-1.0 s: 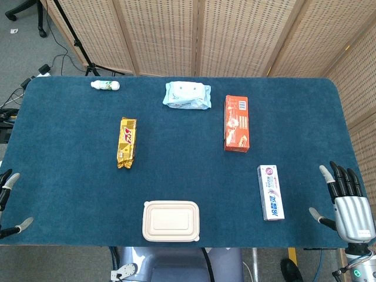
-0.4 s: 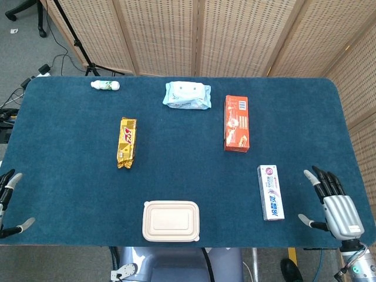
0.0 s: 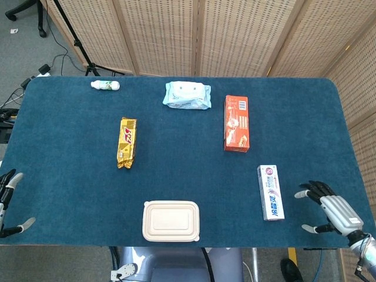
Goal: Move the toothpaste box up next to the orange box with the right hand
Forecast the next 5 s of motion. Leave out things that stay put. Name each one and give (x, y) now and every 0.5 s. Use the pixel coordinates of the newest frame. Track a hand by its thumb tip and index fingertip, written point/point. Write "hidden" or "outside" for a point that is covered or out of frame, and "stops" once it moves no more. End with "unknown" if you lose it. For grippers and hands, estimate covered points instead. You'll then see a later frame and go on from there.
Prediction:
white toothpaste box: (271, 193) (271, 193) (271, 193) (251, 188) (231, 182) (216, 177) (197, 175) (184, 169) stops
left robot hand: (35, 219)/(22, 174) (35, 218)/(22, 173) (34, 217)/(21, 172) (34, 216)/(20, 171) (33, 215)/(19, 171) (32, 214)/(18, 169) (32, 214)/(17, 169) (31, 213)/(15, 167) (32, 213)/(17, 167) (32, 211)/(18, 166) (31, 210)/(17, 165)
right robot hand: (303, 226)/(295, 196) (298, 212)/(289, 208) (292, 206)/(286, 203) (265, 204)/(262, 201) (245, 195)/(242, 193) (227, 188)/(226, 185) (208, 186)/(207, 184) (196, 178)/(194, 172) (193, 188)/(178, 150) (193, 187)/(173, 153) (192, 195)/(171, 162)

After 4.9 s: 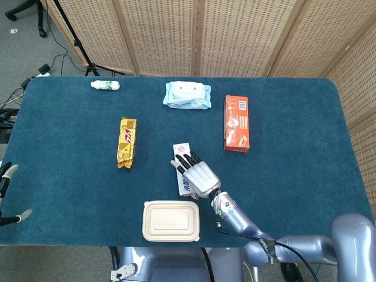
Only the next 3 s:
white toothpaste box: (184, 169) (184, 169) (184, 167) (183, 155) (181, 144) (179, 137) (179, 135)
right robot hand: (192, 194)/(172, 162) (190, 197)/(169, 165) (190, 193)/(172, 159) (191, 178)/(181, 140) (190, 167)/(183, 127) (189, 158)/(185, 117) (210, 150)/(207, 109)

